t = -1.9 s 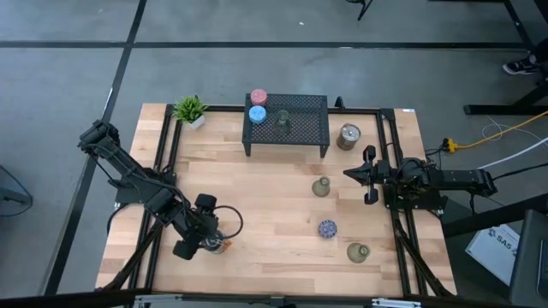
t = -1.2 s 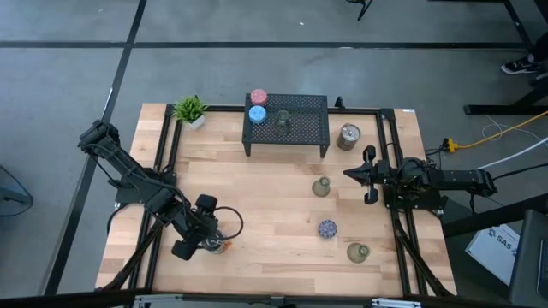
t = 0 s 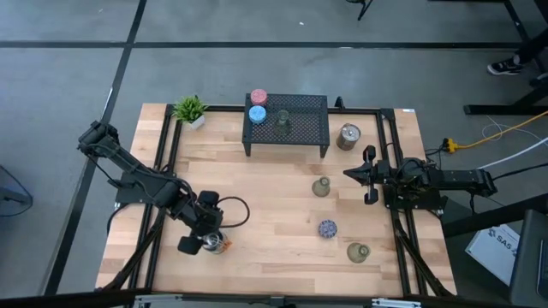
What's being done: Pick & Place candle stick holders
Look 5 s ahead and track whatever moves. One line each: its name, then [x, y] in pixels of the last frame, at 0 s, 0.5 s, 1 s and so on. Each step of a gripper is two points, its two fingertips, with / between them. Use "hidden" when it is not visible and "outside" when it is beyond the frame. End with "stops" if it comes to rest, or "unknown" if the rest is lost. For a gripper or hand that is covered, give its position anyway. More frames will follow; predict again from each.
robot's left gripper: [217, 221]/[208, 245] [216, 227]/[205, 250] [217, 229]/[206, 253] [217, 228]/[208, 252] [218, 230]/[208, 253] [219, 230]/[209, 253] [220, 230]/[212, 250] [220, 225]/[213, 245] [224, 225]/[216, 248] [218, 232]/[209, 255] [215, 231]/[205, 254]

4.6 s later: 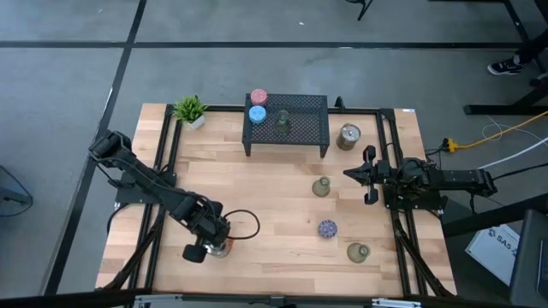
robot's left gripper: [216, 230]/[206, 253] [214, 232]/[204, 254] [213, 232]/[203, 255] [217, 231]/[206, 253] [219, 229]/[209, 250] [222, 237]/[214, 250] [218, 248]/[215, 251] stops

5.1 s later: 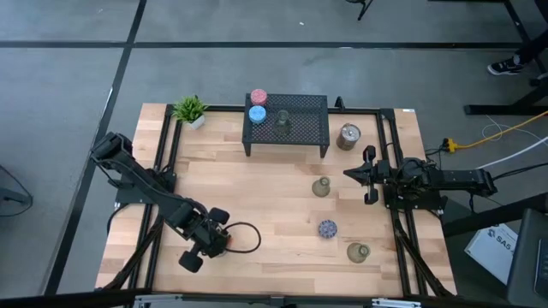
robot's left gripper: [215, 249]/[215, 249] [222, 250]/[222, 251] [231, 238]/[228, 249] [224, 231]/[217, 252] [217, 233]/[207, 258] [218, 231]/[208, 257] [217, 233]/[207, 259] [214, 232]/[204, 257] [218, 234]/[207, 258] stops

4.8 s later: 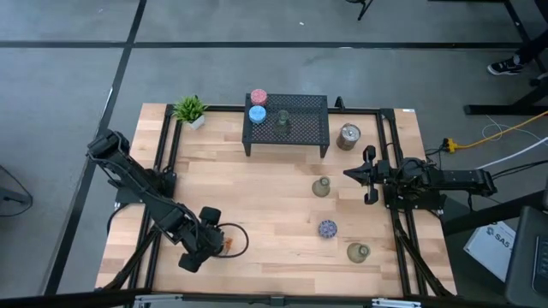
glass candle jar with orange label: [218, 246] [219, 247] [219, 248] [220, 245] [223, 236] [233, 214] [244, 193] [254, 171] [257, 137] [253, 129] [258, 130]
robot's left gripper: [218, 234]/[208, 258] [223, 237]/[212, 261] [223, 238]/[212, 261] [224, 237]/[215, 258] [227, 229]/[220, 250] [238, 214]/[234, 235] [249, 188]/[249, 209] [253, 160]/[256, 180] [251, 125]/[258, 142] [249, 118]/[256, 135] [255, 120]/[260, 138]

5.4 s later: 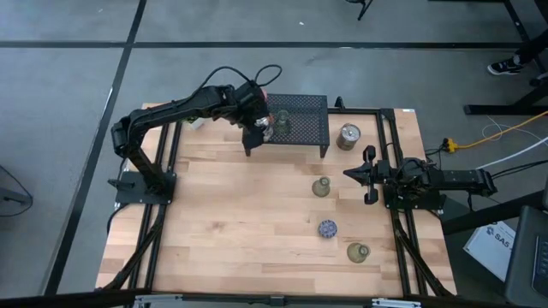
robot's left gripper: [260, 116]/[264, 135] [260, 117]/[265, 135] [261, 116]/[266, 135] [261, 116]/[266, 135] [261, 116]/[265, 135] [263, 113]/[268, 132] [263, 112]/[268, 132] [262, 112]/[267, 132] [263, 111]/[269, 131] [261, 104]/[267, 125] [253, 111]/[258, 130]

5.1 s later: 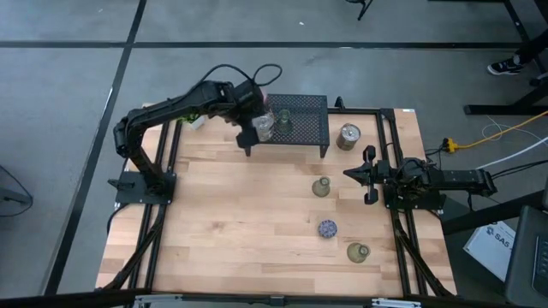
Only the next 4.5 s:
glass candle jar with orange label: [264, 126] [264, 125] [265, 125] [265, 125] [265, 125] [266, 125] [268, 124] [269, 124] [274, 124] [278, 124]
green glass candlestick holder: [284, 122] [284, 122] [284, 122] [284, 122] [284, 122] [285, 122] [287, 122] [288, 122] [292, 120] [295, 119]
small grey cylindrical container: hidden hidden [259, 3] [274, 24] [291, 33] [305, 34] [318, 36] [330, 37] [339, 38] [348, 39]
robot's left gripper: [252, 114]/[256, 132] [250, 121]/[251, 131] [250, 123]/[250, 124] [250, 124]/[250, 124] [249, 122]/[249, 122] [249, 121]/[249, 121] [249, 120]/[249, 120] [257, 120]/[257, 120] [263, 121]/[263, 121] [264, 123]/[264, 123]

